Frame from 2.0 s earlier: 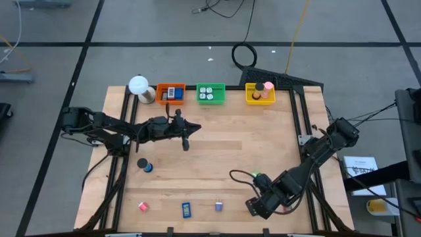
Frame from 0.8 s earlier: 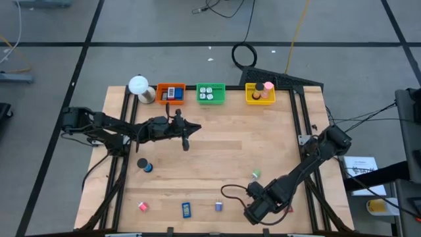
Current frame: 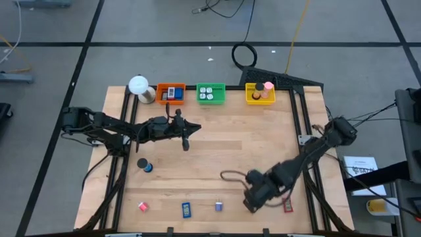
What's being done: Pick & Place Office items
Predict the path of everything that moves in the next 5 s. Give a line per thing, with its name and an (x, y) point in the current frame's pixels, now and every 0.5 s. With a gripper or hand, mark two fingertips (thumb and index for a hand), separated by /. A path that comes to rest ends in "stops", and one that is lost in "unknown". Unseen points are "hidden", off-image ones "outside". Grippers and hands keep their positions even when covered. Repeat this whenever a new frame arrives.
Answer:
white bottle with black cap: hidden hidden hidden hidden (266, 121) (266, 121) (266, 121) (266, 111) (267, 98) stops
robot's right gripper: (256, 202)/(263, 196) (264, 144)/(269, 136) (262, 116)/(265, 108) (268, 122)/(270, 115) (268, 118)/(274, 107) (268, 116)/(282, 111) (264, 121)/(276, 116) (263, 112)/(270, 109) (268, 92)/(276, 90) (265, 92)/(273, 89) (264, 93)/(272, 91)

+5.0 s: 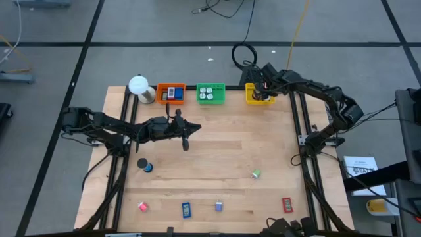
robot's left gripper: (201, 126)/(202, 127) (201, 126)/(202, 127) (201, 126)/(202, 127) (201, 126)/(202, 127) (202, 125)/(202, 126) (203, 128)/(204, 129) (205, 138)/(206, 139) (205, 153)/(205, 153) (208, 168)/(208, 168) (220, 187)/(220, 187) (217, 195)/(220, 199)
robot's right gripper: (264, 93)/(272, 91) (262, 95)/(269, 93) (263, 91)/(273, 88) (261, 94)/(265, 92) (249, 107)/(249, 107) (247, 111)/(247, 111) (251, 125)/(251, 125) (250, 127)/(250, 127) (251, 124)/(251, 124) (249, 130)/(249, 130) (248, 132)/(248, 132)

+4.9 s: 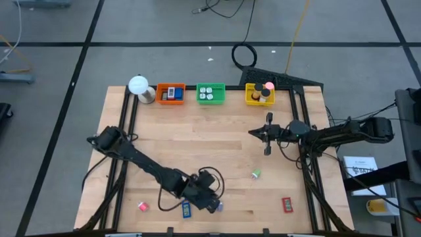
small purple and white bottle: (218, 206) hidden hidden hidden (233, 221) hidden hidden (234, 221) stops
robot's left gripper: (216, 192)/(219, 196) (218, 207)/(223, 208) (215, 206)/(225, 207) (216, 203)/(227, 204) (218, 204)/(229, 206) (234, 208)/(242, 215) (229, 210)/(237, 218) (225, 207)/(225, 208) (215, 198)/(215, 198) (208, 179)/(208, 180) (208, 182)/(208, 183)
robot's right gripper: (249, 132)/(249, 132) (248, 138)/(248, 138) (248, 142)/(248, 142) (248, 142)/(248, 142) (248, 142)/(248, 142) (248, 142)/(248, 142) (248, 147)/(248, 147) (248, 158)/(248, 158) (245, 169)/(245, 169) (244, 210)/(242, 204) (238, 229)/(233, 217)

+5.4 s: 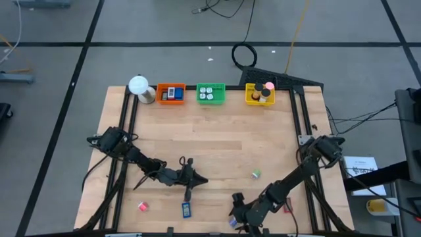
small purple and white bottle: (234, 221) hidden hidden hidden hidden hidden (241, 137) hidden hidden hidden hidden
robot's left gripper: (208, 181)/(208, 182) (208, 176)/(208, 177) (193, 158)/(193, 158) (199, 156)/(199, 156) (201, 152)/(201, 152) (201, 150)/(201, 150) (202, 143)/(202, 143) (201, 136)/(202, 136) stops
robot's right gripper: (236, 231)/(230, 218) (236, 222)/(234, 216) (236, 158)/(236, 152) (246, 140)/(247, 136) (241, 141)/(242, 132) (239, 133)/(244, 124) (246, 131)/(247, 127) (240, 140)/(241, 129) (239, 141)/(240, 131) (239, 139)/(240, 134) (228, 111)/(229, 106)

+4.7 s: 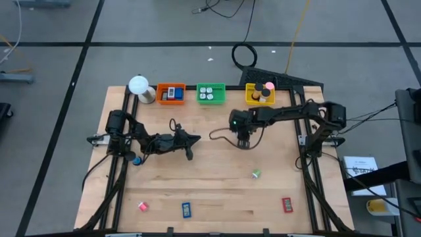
human hand: outside outside (229, 216)/(230, 209) (229, 209)/(230, 203) (229, 207)/(231, 200) (228, 207)/(231, 199) (226, 206)/(229, 199) (225, 206)/(229, 199) (225, 207)/(230, 200) (227, 210)/(230, 204) (227, 211)/(230, 205)
robot's right gripper: (238, 136)/(239, 131) (224, 100)/(225, 96) (216, 94)/(217, 89) (215, 92)/(216, 88) (217, 93)/(217, 88) (216, 92)/(217, 86) (214, 92)/(215, 86) (214, 93)/(215, 85) (213, 93)/(215, 85) (214, 93)/(216, 88) (214, 91)/(215, 89)

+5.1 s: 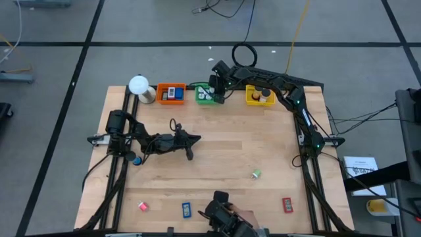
robot's left gripper: (201, 137)/(201, 137) (201, 137)/(202, 137) (206, 136)/(207, 136) (207, 142)/(207, 143) (205, 154)/(205, 154) (214, 150)/(214, 151) (219, 152)/(219, 153) stops
robot's right gripper: (214, 92)/(215, 89) (216, 86)/(217, 83) (229, 100)/(229, 100) (243, 111)/(243, 111) (246, 113)/(246, 113) (247, 126)/(247, 126) (255, 146)/(255, 146) (266, 170)/(266, 170) (282, 197)/(289, 196) (280, 201)/(291, 199) (283, 202)/(293, 200)

